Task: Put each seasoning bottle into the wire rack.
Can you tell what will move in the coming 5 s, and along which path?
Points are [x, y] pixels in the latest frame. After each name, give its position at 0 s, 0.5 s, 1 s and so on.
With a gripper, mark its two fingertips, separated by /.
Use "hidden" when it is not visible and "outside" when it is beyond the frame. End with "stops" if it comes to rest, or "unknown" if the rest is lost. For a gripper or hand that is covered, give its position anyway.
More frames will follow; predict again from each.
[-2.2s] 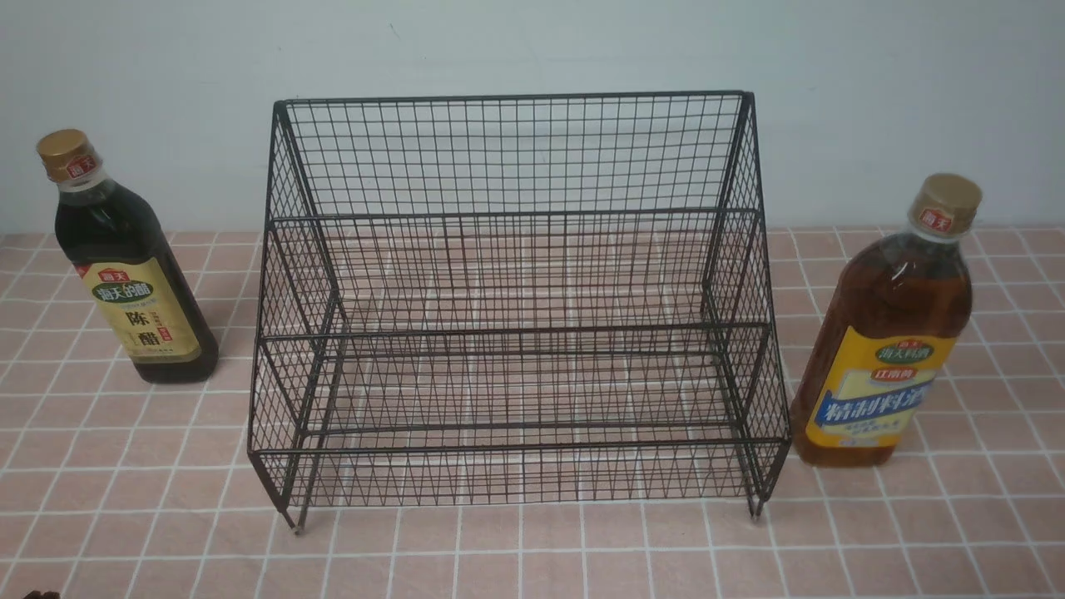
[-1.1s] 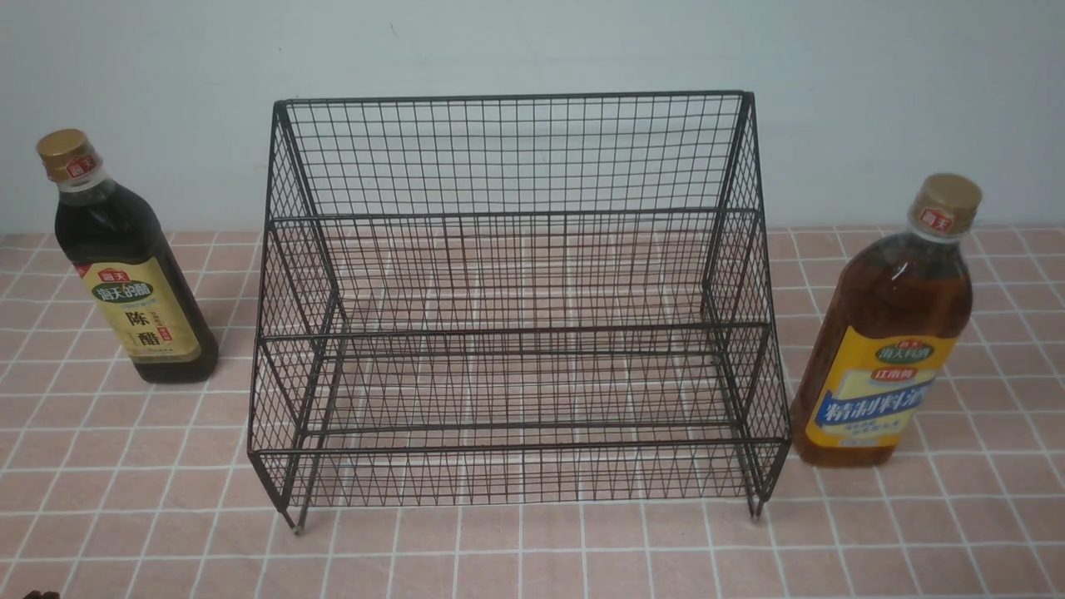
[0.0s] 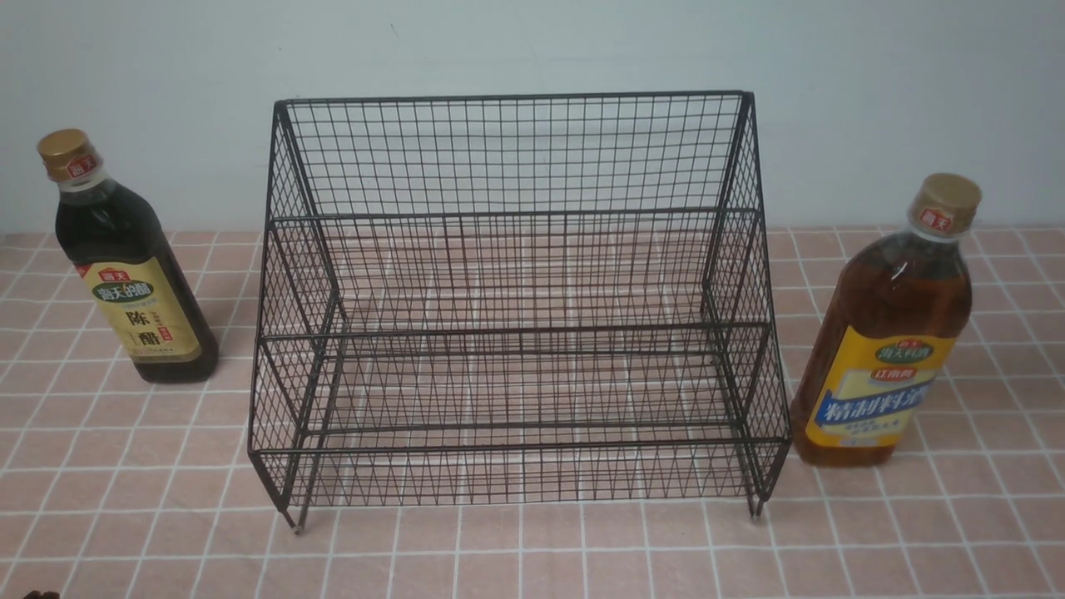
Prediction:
amber cooking wine bottle: [887, 331] [887, 331] [887, 331] [887, 331] [965, 188] [969, 47] [790, 94] [718, 124] [709, 136] [681, 189] [649, 258]
robot's right gripper: outside outside [903, 141]/[989, 133] [899, 199]/[948, 193] outside outside outside outside outside [648, 15]/[695, 12] [628, 105]/[672, 100]

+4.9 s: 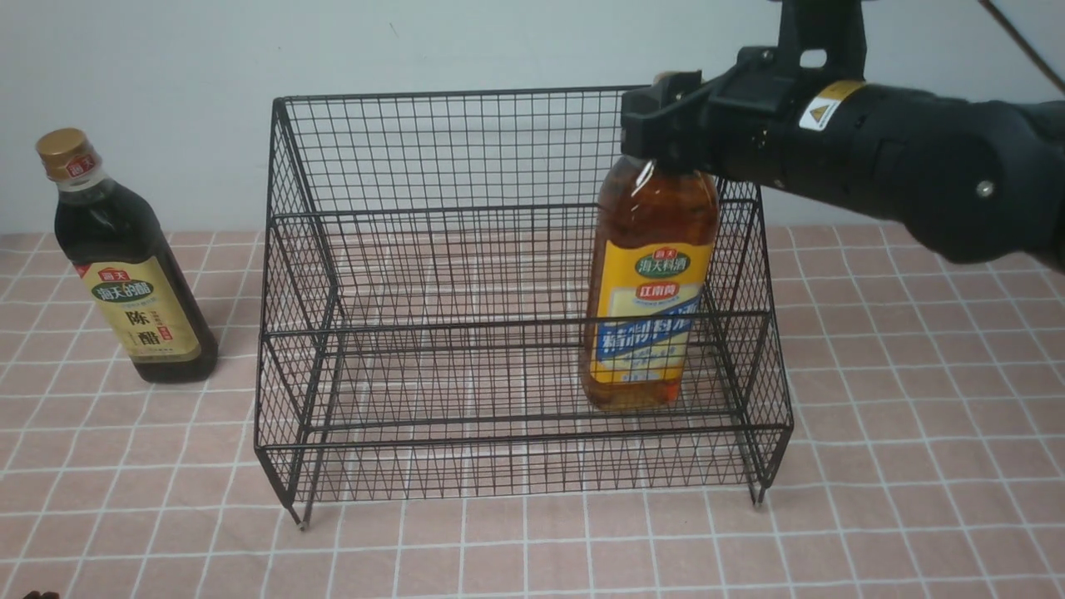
amber cooking wine bottle: [652, 258] [636, 261] stops
robot's right gripper: [628, 104]/[672, 99] [646, 58]/[718, 47] outside outside outside outside outside stops

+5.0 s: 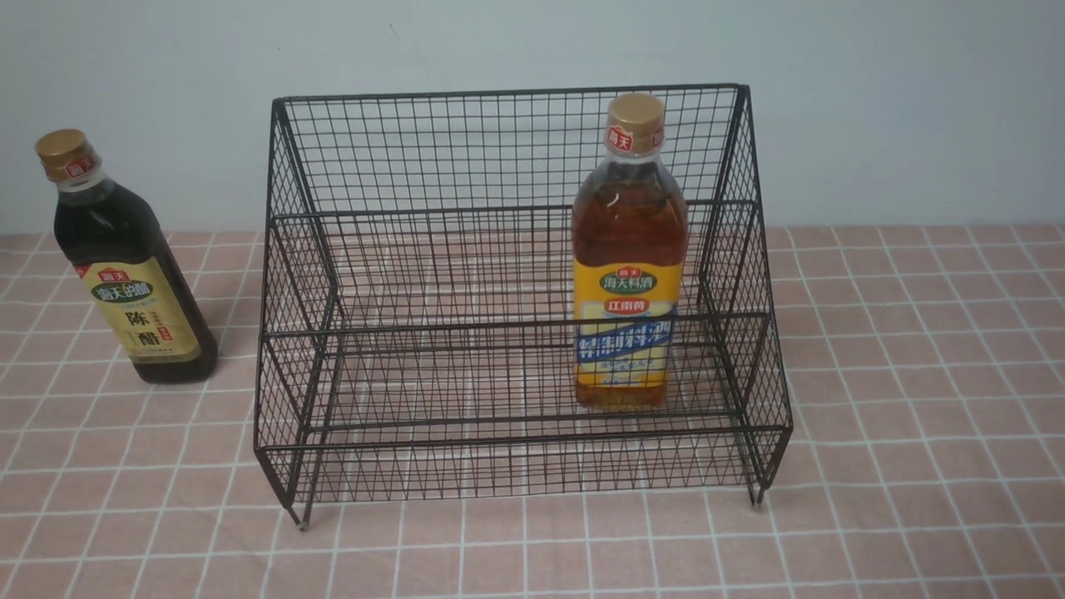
dark vinegar bottle: [128, 266] [128, 266] [128, 266] [127, 266] [119, 260] [80, 191] [62, 21] [274, 19] [343, 103] [388, 168] [422, 195]
robot's left gripper: outside outside outside outside outside/[25, 108] outside outside outside outside outside outside

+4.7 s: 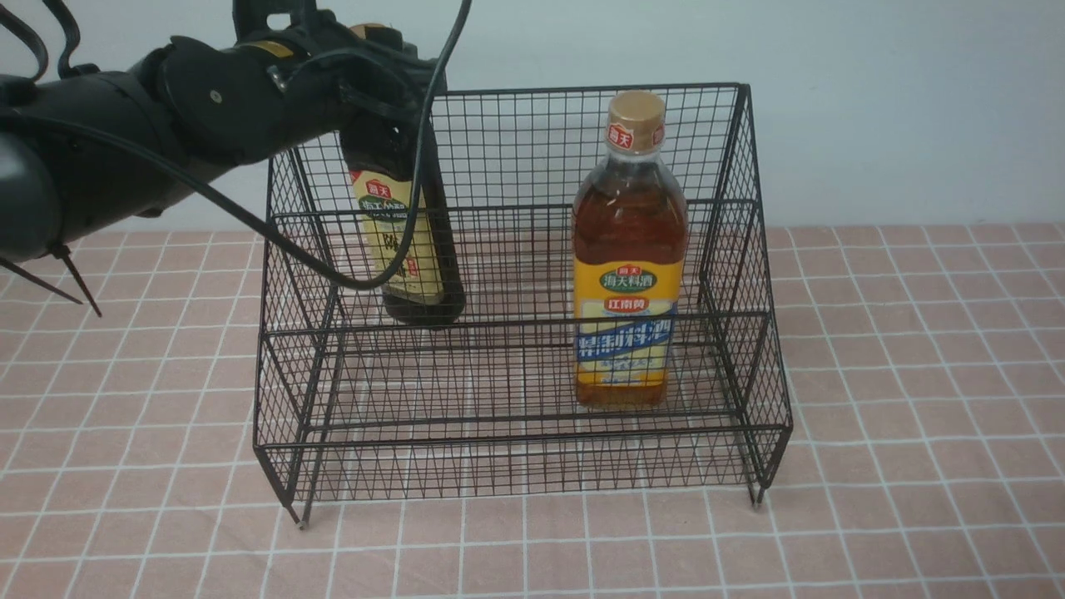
dark vinegar bottle: [401, 186] [437, 201] [451, 206] stops
robot's left gripper: outside outside outside outside [72, 271]/[72, 271] outside outside outside stops

